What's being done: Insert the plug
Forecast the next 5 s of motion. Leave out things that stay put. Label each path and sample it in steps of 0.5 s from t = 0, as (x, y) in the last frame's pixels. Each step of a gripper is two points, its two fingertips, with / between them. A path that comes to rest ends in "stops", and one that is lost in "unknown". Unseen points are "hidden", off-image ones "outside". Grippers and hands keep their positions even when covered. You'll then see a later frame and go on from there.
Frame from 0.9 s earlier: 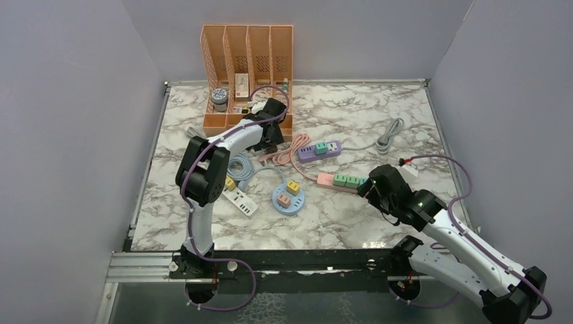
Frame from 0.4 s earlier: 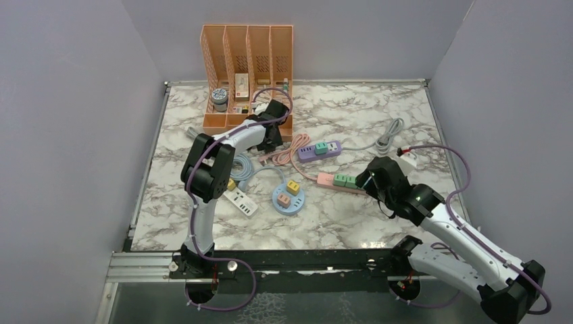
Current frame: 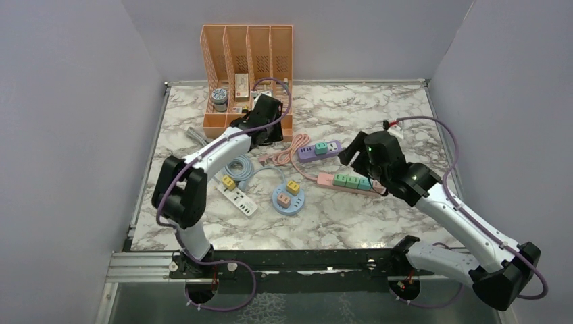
pink plug adapter: hidden hidden (286, 149) hidden hidden (264, 175) hidden hidden hidden hidden hidden
robot's left gripper: (268, 136)/(279, 135) (279, 146)/(287, 152) (288, 146)/(293, 157) (289, 152)/(293, 164) (287, 150)/(294, 166) (222, 132)/(251, 137) (184, 114)/(217, 107) (188, 111)/(221, 105) (186, 110)/(220, 104) (178, 107)/(213, 100) (177, 106)/(213, 100)
robot's right gripper: (341, 154)/(358, 162) (303, 154)/(318, 155) (289, 158)/(300, 157) (285, 158)/(296, 158) (285, 160)/(289, 159) (272, 165)/(277, 163) (242, 191)/(247, 187) (238, 191)/(244, 187) stops

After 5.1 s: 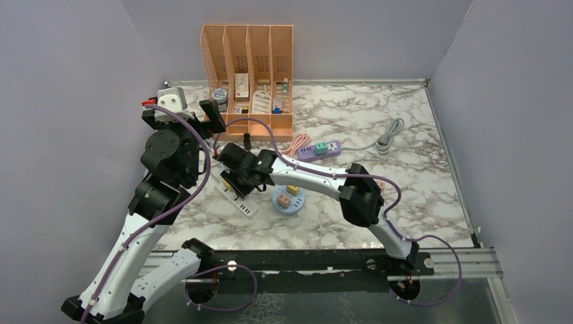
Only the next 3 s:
robot's left gripper: (177, 106)/(213, 100) (178, 106)/(214, 100) (177, 106)/(213, 100) (179, 103)/(215, 97) (180, 105)/(215, 98) (189, 140)/(221, 135) (171, 152)/(205, 150)
robot's right gripper: (238, 194)/(243, 190) (237, 195)/(241, 190) (237, 194)/(242, 189) (239, 196)/(243, 191) (242, 203)/(256, 191) (284, 190)/(309, 180) (373, 173)/(401, 173)

